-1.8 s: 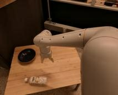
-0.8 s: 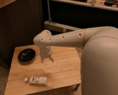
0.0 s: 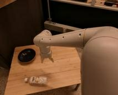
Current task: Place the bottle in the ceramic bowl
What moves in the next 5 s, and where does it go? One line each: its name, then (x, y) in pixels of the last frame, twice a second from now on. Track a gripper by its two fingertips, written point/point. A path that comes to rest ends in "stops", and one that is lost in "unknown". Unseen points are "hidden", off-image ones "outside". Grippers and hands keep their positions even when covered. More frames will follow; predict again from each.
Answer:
robot's right gripper: (42, 62)/(53, 61) (42, 62)/(53, 61) (42, 62)/(53, 61) (42, 62)/(53, 61) (42, 62)/(53, 61) (42, 62)/(53, 61) (37, 66)/(48, 61) (30, 73)/(40, 64) (28, 76)/(38, 66) (27, 76)/(37, 66) (23, 87)/(32, 74)

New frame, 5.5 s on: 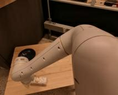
robot's right gripper: (25, 88)/(33, 75) (26, 89)/(33, 76) (26, 89)/(33, 76) (26, 89)/(33, 76) (26, 89)/(33, 76) (26, 89)/(33, 76) (33, 83)/(37, 71) (33, 81)/(35, 69) (29, 83)/(31, 70) (29, 86)/(32, 73) (32, 89)/(34, 76)

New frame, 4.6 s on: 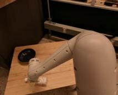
plastic bottle with white label: (37, 80) (36, 82) (37, 81) (36, 76) (35, 69) (34, 62) (33, 55) (31, 53) (28, 52) (26, 51) (23, 51)
robot's right gripper: (30, 87)/(32, 74) (32, 89)/(35, 76) (34, 84)/(36, 77) (35, 76)/(36, 75) (35, 68)/(35, 67) (34, 62)/(34, 62) (34, 54)/(34, 53) (29, 48)/(30, 48) (25, 48)/(25, 47) (26, 50)/(26, 49) (22, 50)/(22, 49)

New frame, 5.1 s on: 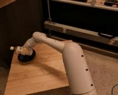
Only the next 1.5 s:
plastic bottle with white label: (22, 51) (23, 52) (24, 54) (26, 56)
robot's right gripper: (22, 50)/(22, 49) (22, 54)/(23, 49) (24, 57)/(25, 48) (24, 57)/(25, 48)

